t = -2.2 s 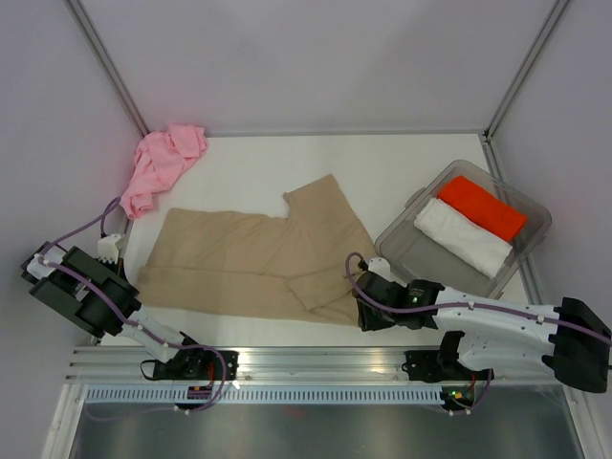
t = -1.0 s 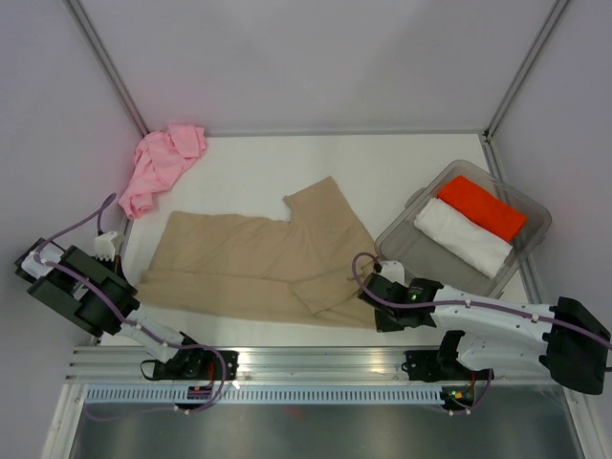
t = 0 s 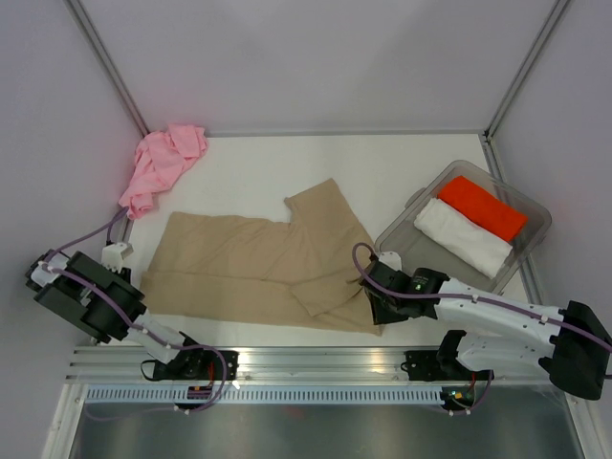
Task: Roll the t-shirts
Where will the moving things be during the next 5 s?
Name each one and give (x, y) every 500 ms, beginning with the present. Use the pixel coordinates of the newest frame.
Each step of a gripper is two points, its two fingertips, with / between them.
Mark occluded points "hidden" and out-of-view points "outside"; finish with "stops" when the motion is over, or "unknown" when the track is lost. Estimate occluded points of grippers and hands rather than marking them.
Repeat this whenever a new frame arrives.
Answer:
robot's left gripper: (128, 300)/(136, 302) (169, 261)/(178, 270) (251, 265)/(253, 279) (300, 302)/(296, 318) (308, 299)/(304, 313) (311, 304)/(311, 304) (315, 296)/(315, 296) (306, 273)/(306, 273) (297, 268)/(297, 268) (296, 267)/(296, 267) (288, 262)/(288, 263)
robot's right gripper: (374, 319)/(385, 318) (347, 294)/(358, 292) (346, 295)/(360, 294) (355, 284)/(368, 283) (352, 285)/(363, 283) (354, 285)/(354, 285) (355, 280)/(355, 280) (354, 277)/(364, 276) (352, 282)/(364, 280) (350, 273)/(350, 273) (344, 257)/(344, 257)

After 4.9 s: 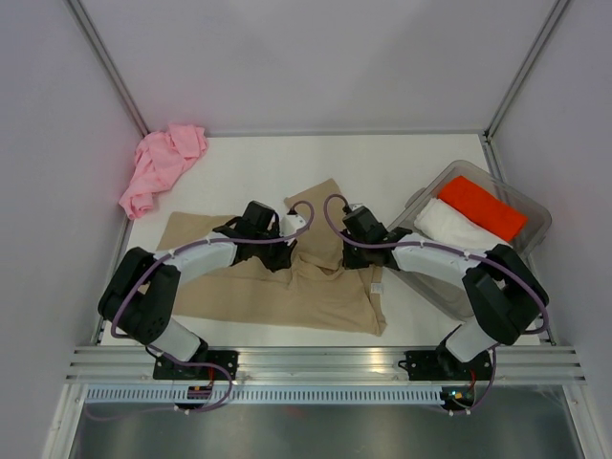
robot's left gripper: (289, 263)/(290, 265) (287, 251)/(294, 259) (292, 252)/(299, 260) (298, 261)/(298, 261) (289, 259)/(289, 259) (284, 256)/(287, 259) (286, 254)/(291, 258) (260, 230)/(269, 236) (176, 195)/(190, 195) (172, 205)/(186, 204) (173, 210)/(186, 209)
robot's right gripper: (345, 263)/(345, 263) (343, 250)/(344, 250) (343, 243)/(349, 243) (347, 262)/(350, 262) (350, 269)/(350, 269) (351, 269)/(351, 269) (336, 247)/(336, 247) (335, 241)/(335, 241) (325, 176)/(340, 178) (327, 182)/(340, 184) (327, 182)/(329, 182)

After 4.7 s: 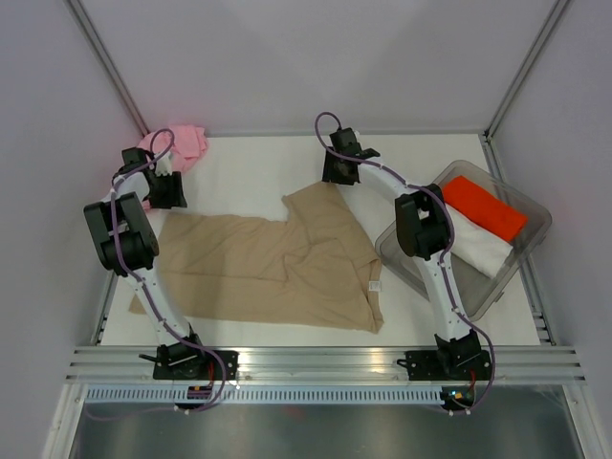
tan t-shirt: (267, 266) (267, 266) (267, 267) (265, 271) (263, 277) (260, 282) stops
robot's left gripper: (173, 207)/(187, 205) (177, 211)/(184, 211) (179, 211)/(179, 211) (167, 207)/(167, 207) (159, 218)/(159, 218) (155, 231)/(155, 231) (152, 235)/(152, 235) (155, 240)/(155, 240) stops
robot's right gripper: (326, 181)/(339, 182) (327, 183)/(327, 183) (331, 189)/(331, 189) (336, 203)/(336, 203) (345, 236)/(345, 236) (346, 259)/(346, 259) (353, 280)/(353, 280) (345, 290)/(356, 287) (320, 267)/(335, 260) (314, 262)/(314, 262) (302, 289)/(302, 289)

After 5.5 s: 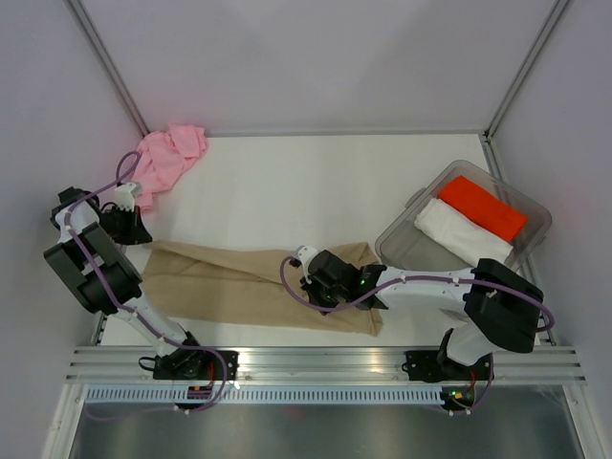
robot's left gripper: (152, 239)/(152, 239) (148, 227)/(148, 227) (154, 217)/(154, 217) (155, 227)/(155, 227) (143, 241)/(143, 241) (142, 246)/(146, 247) (147, 237)/(157, 238) (159, 244)/(159, 244) (145, 252)/(145, 252) (143, 268)/(143, 268) (139, 269)/(144, 270)
robot's right gripper: (311, 304)/(311, 304) (314, 293)/(314, 293) (316, 263)/(316, 263) (315, 268)/(315, 268) (311, 291)/(311, 291) (311, 295)/(311, 295) (312, 297)/(312, 297) (311, 294)/(311, 294) (315, 292)/(315, 292) (316, 295)/(316, 295) (310, 302)/(317, 294)

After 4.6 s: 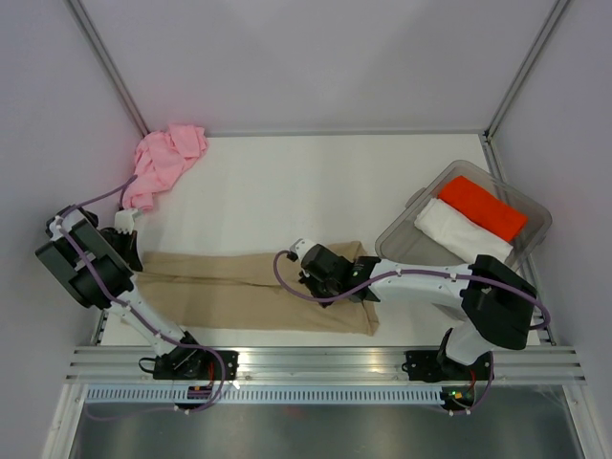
robot's left gripper: (142, 269)/(142, 269) (138, 268)/(144, 270) (160, 254)/(168, 259) (273, 268)/(275, 285) (299, 286)/(298, 303) (299, 301)/(299, 301) (294, 307)/(294, 307) (289, 313)/(287, 318) (285, 308)/(284, 313) (192, 243)/(196, 246) (149, 262)/(153, 263)
robot's right gripper: (316, 296)/(316, 296) (308, 303)/(316, 294) (322, 285)/(329, 282) (343, 287)/(351, 286) (344, 285)/(344, 285) (345, 292)/(345, 292) (353, 311)/(353, 311) (350, 311)/(354, 310) (348, 285)/(348, 285) (350, 259)/(350, 259) (355, 257)/(355, 257)

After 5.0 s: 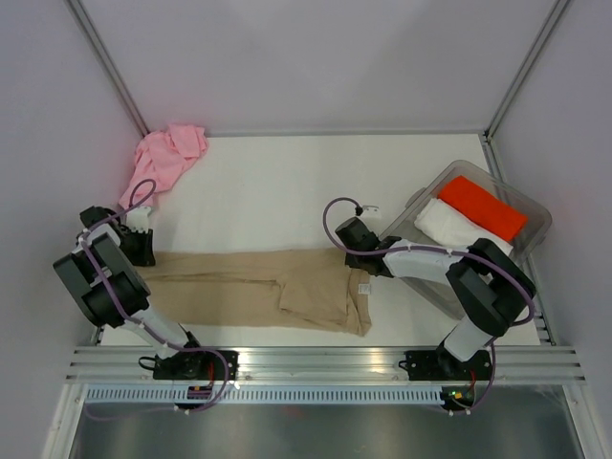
tan t-shirt: (251, 290) (247, 284) (246, 284) (246, 284) (246, 284) (243, 275) (240, 250) (240, 248) (254, 235) (270, 222) (272, 220)
robot's left gripper: (149, 262)/(154, 263) (143, 263)/(148, 263) (136, 262)/(141, 263) (131, 273)/(135, 274) (128, 274)/(133, 275) (130, 273)/(136, 274) (132, 272)/(138, 273) (135, 272)/(141, 273) (156, 270)/(162, 272) (200, 267)/(204, 271) (198, 264)/(203, 267)
robot's right gripper: (355, 257)/(355, 257) (351, 247)/(351, 247) (342, 246)/(342, 246) (345, 266)/(345, 266) (341, 298)/(341, 298) (342, 280)/(342, 280) (342, 198)/(342, 198) (340, 191)/(353, 194) (343, 196)/(343, 196) (342, 151)/(346, 155) (324, 179)/(345, 187)

